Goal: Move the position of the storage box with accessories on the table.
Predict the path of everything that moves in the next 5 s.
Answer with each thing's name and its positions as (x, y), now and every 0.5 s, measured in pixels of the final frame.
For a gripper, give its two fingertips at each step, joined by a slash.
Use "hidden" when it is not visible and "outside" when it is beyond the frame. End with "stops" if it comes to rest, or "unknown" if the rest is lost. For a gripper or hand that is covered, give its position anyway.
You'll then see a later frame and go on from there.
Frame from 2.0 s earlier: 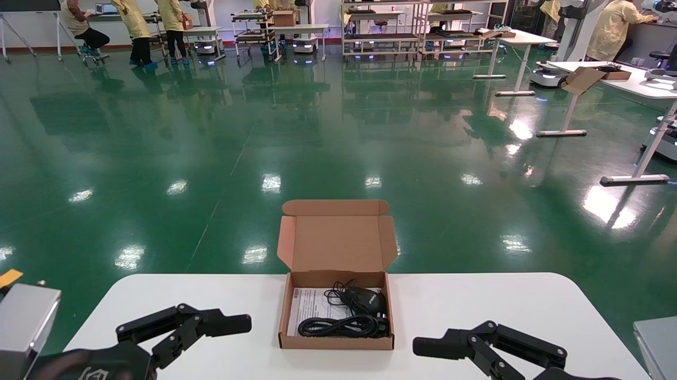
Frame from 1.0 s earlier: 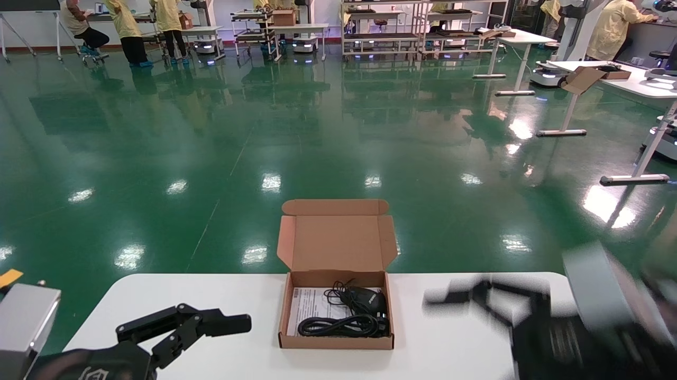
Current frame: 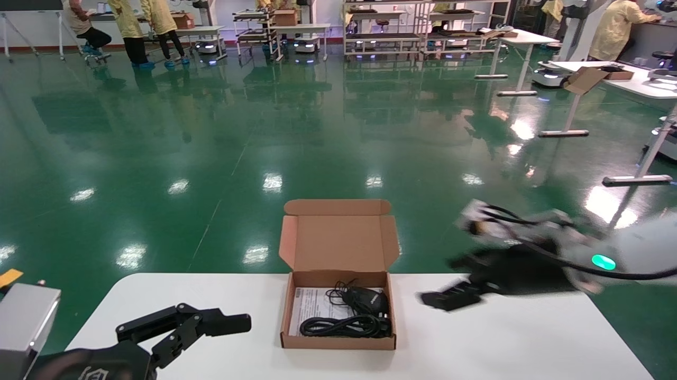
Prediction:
open cardboard box with accessories: (337, 278) (337, 278) (337, 278) (337, 278) (337, 278) (337, 278) (336, 279) (332, 284) (326, 280) (379, 257) (461, 245)
robot's right gripper: (438, 294)/(462, 271) (434, 267)/(466, 264) (393, 290)/(426, 284) (384, 315)/(416, 308) (384, 321)/(416, 316) (385, 323)/(415, 318) (389, 324)/(409, 321) (396, 322)/(404, 321) (402, 303)/(405, 303) (446, 255)/(448, 254) (548, 242)/(551, 242)

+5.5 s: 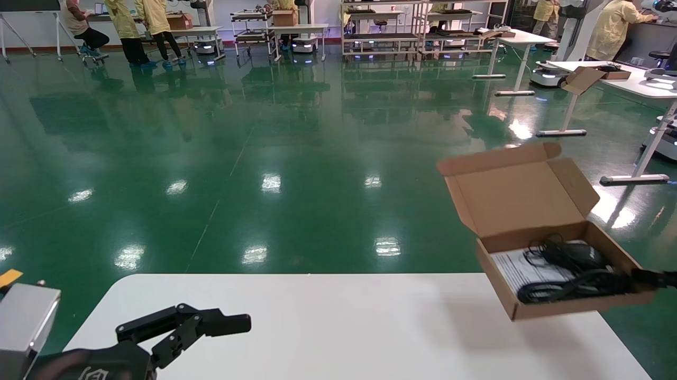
open cardboard box with accessories: (543, 233) (553, 265) (548, 299) (560, 301) (562, 302) (554, 304) stops
robot's right gripper: (628, 274)/(631, 274) (650, 311)/(653, 311) (649, 341)/(652, 341) (656, 350)/(659, 350) (656, 353)/(658, 353) (656, 352)/(661, 352) (648, 342)/(668, 342) (646, 309)/outside (624, 265)/(669, 273) (612, 255)/(655, 264) (559, 252)/(592, 252)

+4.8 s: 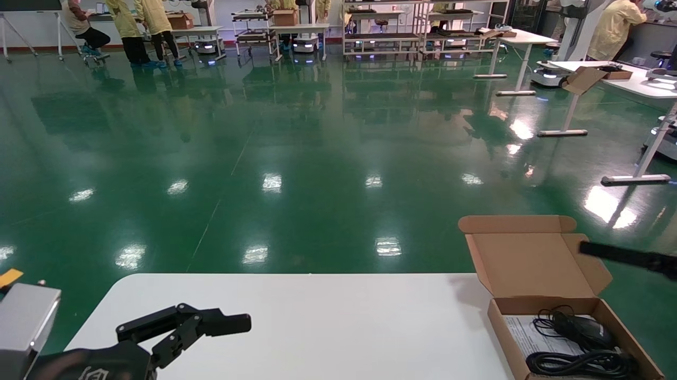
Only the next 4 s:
robot's right gripper: (585, 253)/(623, 258) (523, 257)/(551, 249) (475, 286)/(495, 260) (440, 375)/(448, 308) outside outside outside stops

